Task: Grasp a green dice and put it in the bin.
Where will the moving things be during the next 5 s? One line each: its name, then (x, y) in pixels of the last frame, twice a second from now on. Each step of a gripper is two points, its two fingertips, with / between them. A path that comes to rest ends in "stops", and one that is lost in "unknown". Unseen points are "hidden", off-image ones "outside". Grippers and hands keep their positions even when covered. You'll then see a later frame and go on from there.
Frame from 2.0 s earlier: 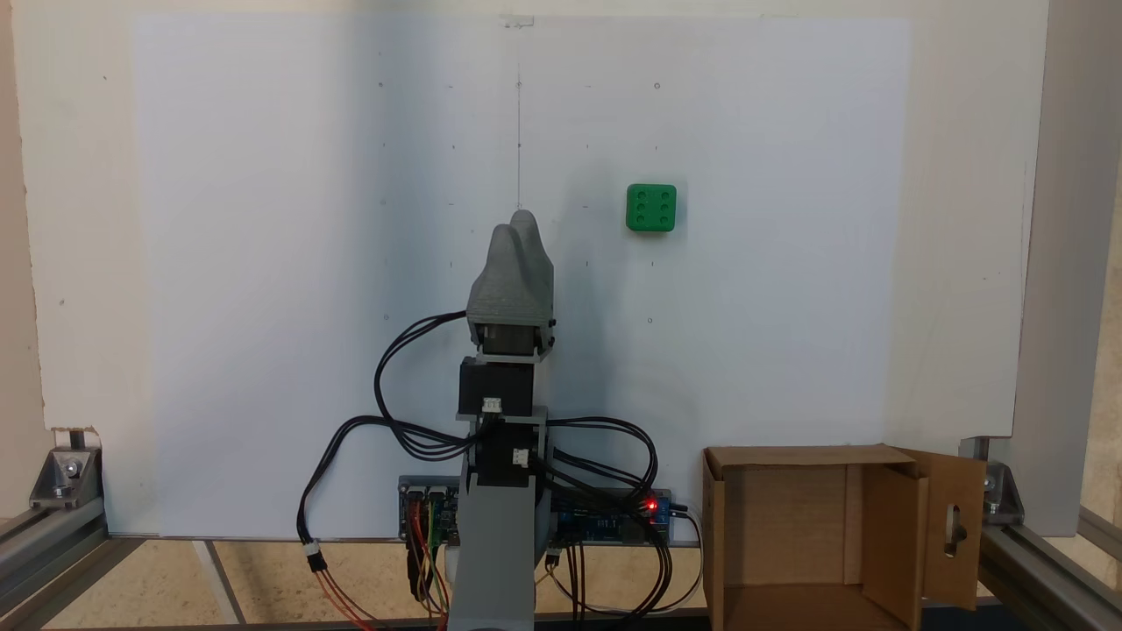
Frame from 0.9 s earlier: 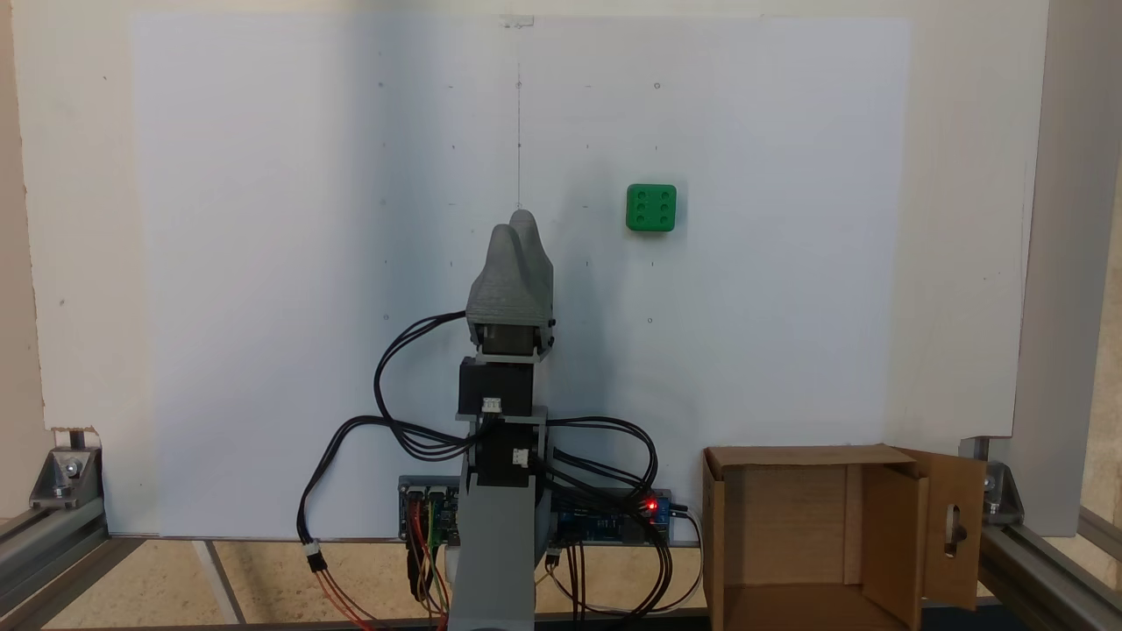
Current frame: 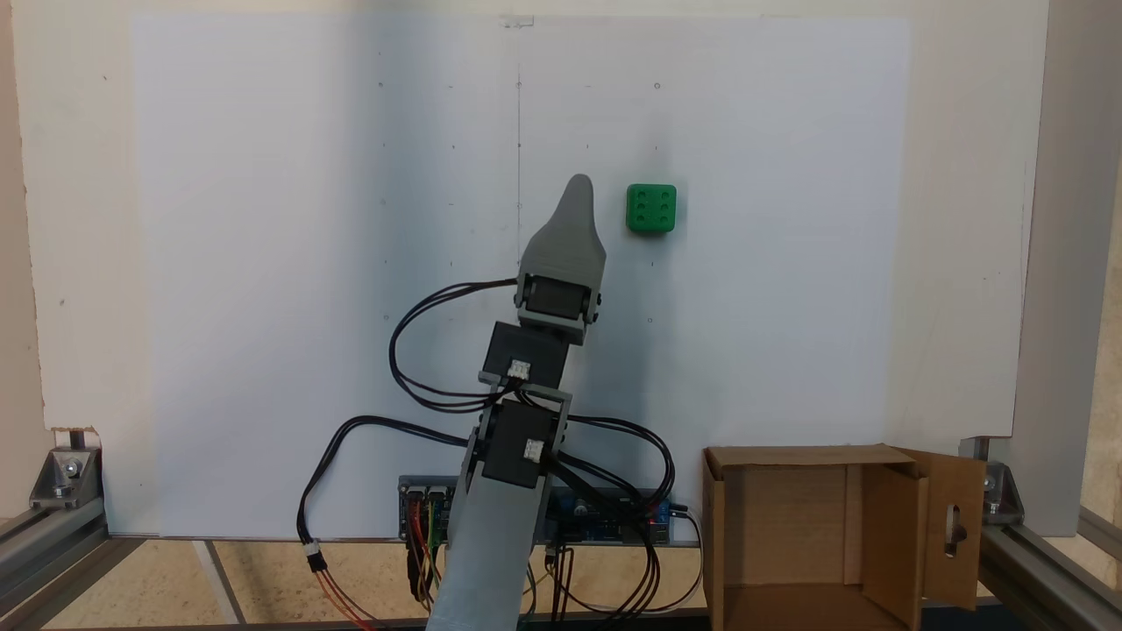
gripper: (581, 168)/(579, 190) (671, 191)/(639, 240) (663, 250)/(625, 315) (685, 217)/(661, 291) (670, 188)/(653, 264) (664, 160)/(652, 236) (655, 150)/(650, 226) (658, 147)/(652, 223) (653, 147)/(648, 219) (663, 145)/(656, 217) (662, 152)/(655, 223)

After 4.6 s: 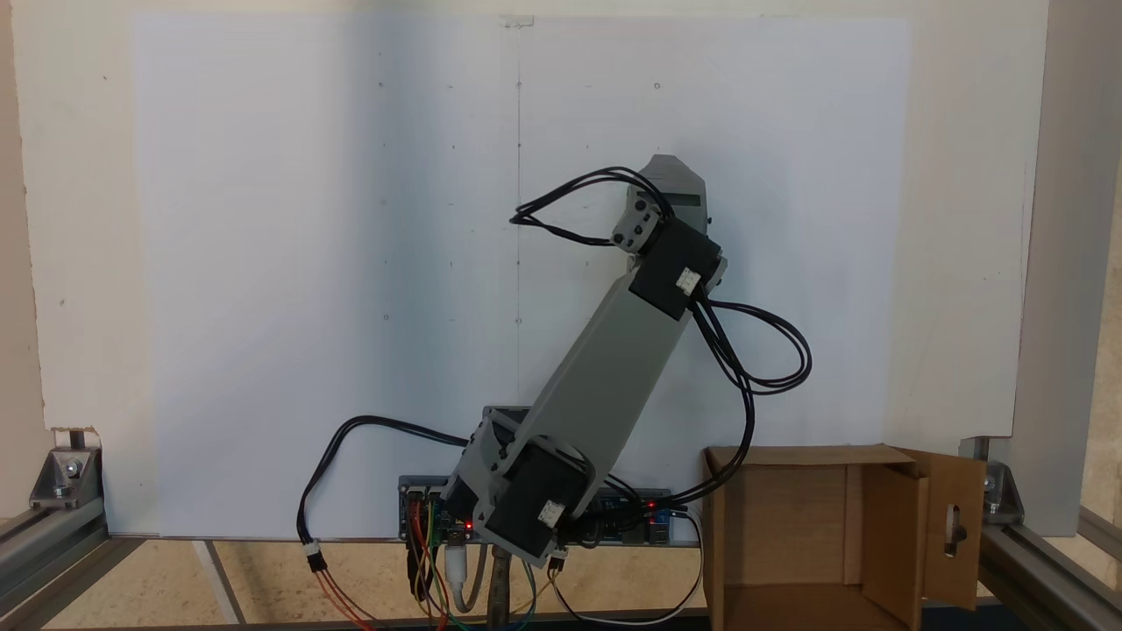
green dice: hidden hidden hidden hidden hidden hidden (650, 216) (663, 265) (678, 326) (761, 449) (824, 540)
gripper: (667, 147)/(658, 218) (661, 152)/(654, 223) (660, 149)/(653, 218) (661, 146)/(654, 214) (659, 147)/(653, 213) (658, 150)/(652, 212) (656, 177)/(653, 209) (652, 206)/(644, 242) (729, 302)/(699, 328) (856, 532)/(812, 524) (881, 550)/(842, 543)

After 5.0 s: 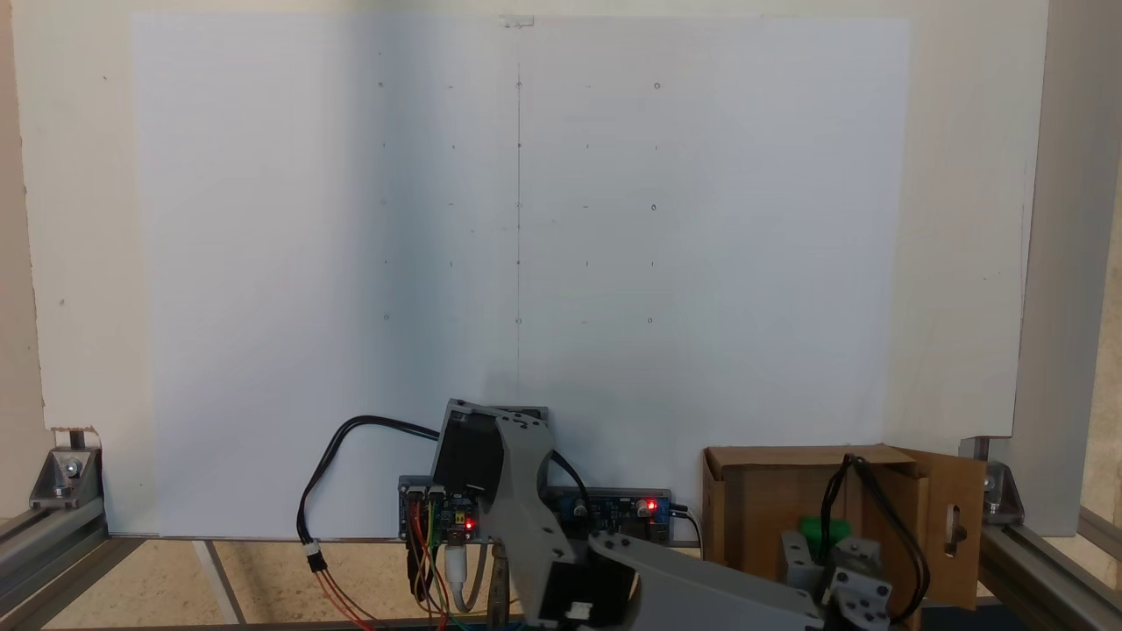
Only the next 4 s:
green dice: (824, 540) (811, 500) stops
gripper: (881, 550)/(842, 543) (920, 556)/(847, 546) (969, 367)/(868, 359) (545, 152)/(524, 209) (521, 158)/(519, 200) (513, 183)/(522, 203) (502, 241)/(519, 226) (491, 304)/(511, 255) (489, 304)/(510, 255)

